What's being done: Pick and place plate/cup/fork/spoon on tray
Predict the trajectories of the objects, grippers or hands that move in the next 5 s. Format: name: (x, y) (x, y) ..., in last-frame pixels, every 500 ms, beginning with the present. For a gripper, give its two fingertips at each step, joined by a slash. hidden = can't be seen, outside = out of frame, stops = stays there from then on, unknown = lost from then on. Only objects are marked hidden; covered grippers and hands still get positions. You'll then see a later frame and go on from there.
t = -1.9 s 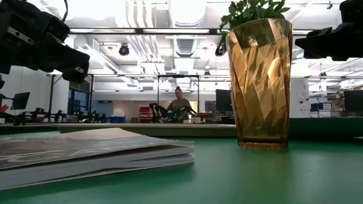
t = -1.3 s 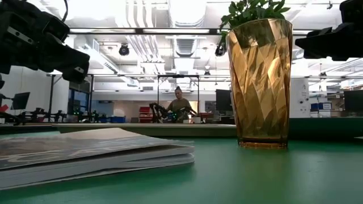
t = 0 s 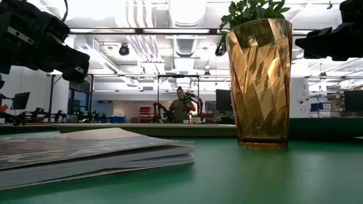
robot's left gripper: (87, 61)/(87, 61) (87, 61)/(87, 61) (87, 61)/(87, 61) (87, 61)/(87, 61) (87, 61)/(87, 61) (89, 17)/(89, 17) outside outside (101, 2)/(101, 2) outside outside
robot's right gripper: (291, 52)/(290, 52) (291, 52)/(290, 52) (292, 52)/(290, 52) (291, 52)/(290, 52) (292, 55)/(291, 54) (292, 55)/(290, 55) (289, 15)/(288, 16) outside outside outside outside

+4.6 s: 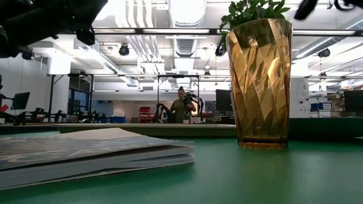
amber faceted cup: (260, 83) (260, 83) (260, 83) (260, 83) (260, 83) (260, 83) (260, 82) (247, 71) (206, 41) (191, 61) (176, 81)
robot's left gripper: outside outside (104, 0)/(104, 0) (104, 1)/(104, 1) (105, 1)/(105, 1) (105, 2)/(105, 2) (106, 3)/(106, 3) (105, 3)/(105, 3) (104, 1)/(104, 1) outside outside
robot's right gripper: outside outside (223, 4)/(223, 5) (226, 18)/(225, 19) (231, 19)/(227, 27) (235, 34)/(229, 43) (235, 49)/(232, 55) (230, 50)/(230, 50) (190, 4)/(190, 4) (156, 24)/(156, 24) (162, 54)/(162, 54)

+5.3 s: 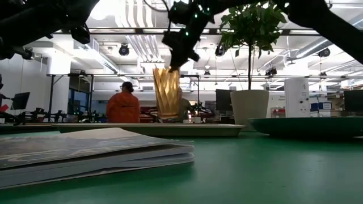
amber faceted cup: (167, 93) (170, 99) (173, 104) (174, 104) (174, 104) (178, 104) (183, 104) stops
robot's right gripper: (169, 71)/(169, 71) (171, 81)/(171, 81) (172, 83)/(174, 83) (172, 78)/(175, 79) (158, 69)/(159, 69) (154, 80)/(154, 80) (164, 84)/(164, 84) (162, 75)/(162, 75) (162, 42)/(162, 42) (180, 28)/(180, 28) (223, 72)/(223, 72)

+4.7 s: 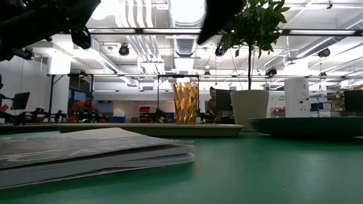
dark green plate: (313, 127) (313, 127) (313, 127) (311, 125) (306, 118) (301, 111) (292, 85) (261, 46) (197, 24) (155, 47) (129, 78)
robot's left gripper: outside (99, 0)/(99, 0) (99, 0)/(99, 0) (99, 0)/(99, 0) (99, 1)/(99, 1) (99, 1)/(99, 1) (101, 3)/(101, 3) (105, 9)/(105, 9) (105, 9)/(105, 9) (101, 3)/(101, 3) (99, 1)/(99, 1)
robot's right gripper: (195, 42)/(195, 42) (242, 92)/(242, 92) (255, 108)/(255, 108) (260, 120)/(260, 118) (263, 128)/(264, 127) (273, 113)/(273, 113) (279, 62)/(279, 62) (276, 1)/(276, 1) outside (164, 28)/(164, 28) (135, 69)/(135, 69)

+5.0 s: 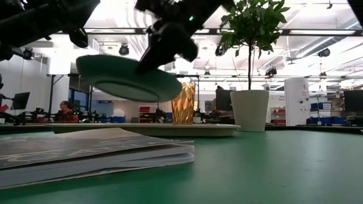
dark green plate: (129, 78) (120, 110) (118, 120) stops
robot's left gripper: (99, 1)/(99, 1) (99, 1)/(99, 1) (99, 1)/(99, 1) (100, 2)/(100, 2) (101, 5)/(101, 5) (105, 7)/(105, 7) (120, 11)/(120, 11) (150, 19)/(150, 19) (71, 68)/(71, 68) outside outside
robot's right gripper: (135, 69)/(135, 69) (120, 101)/(120, 101) (118, 117)/(118, 116) (123, 109)/(125, 106) (165, 81)/(165, 82) (186, 46)/(184, 50) (229, 21)/(226, 24) (259, 1)/(256, 4) outside outside outside

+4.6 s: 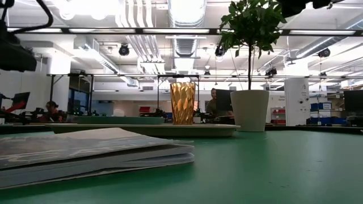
copper-coloured utensil: hidden hidden hidden hidden hidden hidden (110, 75) (170, 92) (178, 104) (177, 114) (177, 120)
robot's left gripper: outside outside outside outside outside (38, 76)/(38, 76) (145, 74)/(145, 74) (183, 81)/(183, 81) (181, 90)/(181, 90) (180, 99)/(180, 99) (176, 106)/(179, 105)

